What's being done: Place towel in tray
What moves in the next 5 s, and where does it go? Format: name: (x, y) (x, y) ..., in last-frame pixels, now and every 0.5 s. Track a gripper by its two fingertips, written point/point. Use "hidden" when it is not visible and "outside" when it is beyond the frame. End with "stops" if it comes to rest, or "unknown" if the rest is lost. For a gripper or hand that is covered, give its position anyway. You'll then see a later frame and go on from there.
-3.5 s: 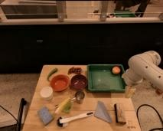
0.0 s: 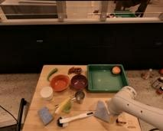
gray folded towel: (102, 112) (102, 112) (103, 112) (103, 112) (103, 112) (104, 112) (105, 112) (106, 112) (108, 112) (109, 112) (110, 112)
robot's right gripper: (111, 121)/(106, 101) (110, 123)/(106, 103) (110, 124)/(106, 104) (108, 121)/(103, 102) (106, 120)/(101, 102) (103, 115)/(102, 108) (103, 112)/(103, 111) (103, 114)/(103, 113) (108, 115)/(108, 114) (111, 115)/(111, 113) (114, 114)/(113, 113)

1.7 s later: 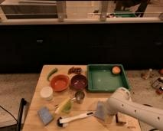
gray folded towel: (103, 112) (104, 112) (105, 112) (106, 112) (107, 112) (108, 112) (109, 112) (110, 112) (111, 112) (112, 112) (113, 111)
robot's right gripper: (107, 121)/(102, 102) (104, 118)/(101, 105) (103, 113)/(102, 110) (103, 114)/(102, 112) (106, 115)/(105, 113) (110, 115)/(110, 114) (112, 114)/(112, 113) (114, 114)/(114, 112) (116, 113)/(115, 111) (116, 112)/(116, 110) (117, 111)/(117, 110)

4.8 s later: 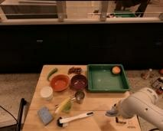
gray folded towel: (113, 112) (113, 110) (113, 109) (113, 107) (114, 105) (114, 103) (114, 101) (114, 100) (114, 98) (115, 96) (115, 94)
robot's right gripper: (117, 111)/(117, 110) (118, 112)/(116, 108) (118, 112)/(117, 107) (119, 111)/(117, 107) (119, 111)/(118, 106) (119, 108)/(118, 106) (119, 106)/(119, 104) (119, 103)/(118, 102) (119, 101)/(118, 99) (118, 97)/(118, 96) (118, 94)/(117, 92)

